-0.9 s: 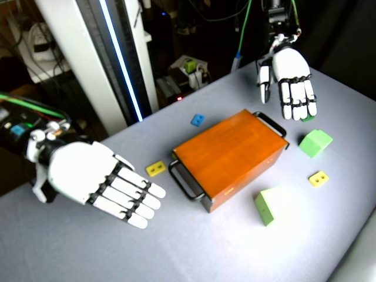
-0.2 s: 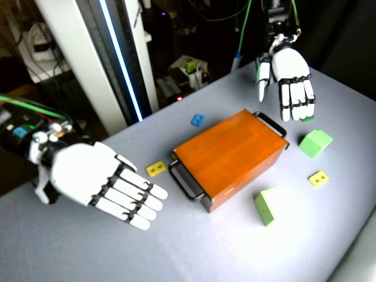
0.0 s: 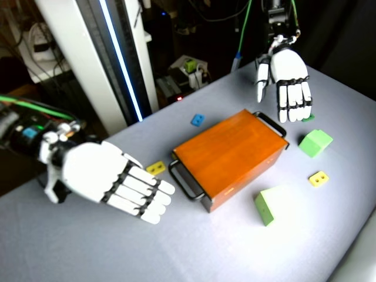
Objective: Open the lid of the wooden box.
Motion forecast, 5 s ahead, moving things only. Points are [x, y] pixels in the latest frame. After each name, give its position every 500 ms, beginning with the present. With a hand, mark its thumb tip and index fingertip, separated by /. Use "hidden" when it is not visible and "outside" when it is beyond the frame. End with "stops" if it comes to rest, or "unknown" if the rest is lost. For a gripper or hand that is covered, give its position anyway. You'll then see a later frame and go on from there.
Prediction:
wooden box with hinged lid: [230, 159] [230, 159] [230, 159] [230, 159] [230, 159] [230, 159] [230, 158] [232, 156] [235, 155] [245, 167] [257, 182]
left white robot hand: [142, 169]/[173, 191] [149, 169]/[179, 190] [151, 171]/[183, 193] [152, 170]/[183, 193] [152, 171]/[184, 193] [152, 171]/[185, 192] [152, 171]/[186, 190] [151, 168]/[187, 186] [149, 164]/[189, 182] [152, 165]/[196, 185] [157, 168]/[204, 189]
right white robot hand: [259, 101]/[283, 121] [253, 104]/[275, 123] [250, 106]/[273, 123] [248, 106]/[272, 124] [244, 108]/[268, 125] [243, 108]/[266, 124] [244, 108]/[266, 123] [242, 106]/[265, 117] [245, 102]/[269, 110] [251, 104]/[278, 113] [258, 106]/[287, 117]

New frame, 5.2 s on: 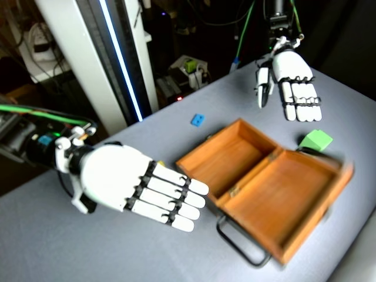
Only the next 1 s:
left white robot hand: [159, 169]/[207, 190] [158, 172]/[207, 195] [151, 155]/[186, 175]
right white robot hand: [260, 107]/[291, 119] [263, 109]/[295, 122] [267, 95]/[308, 98]

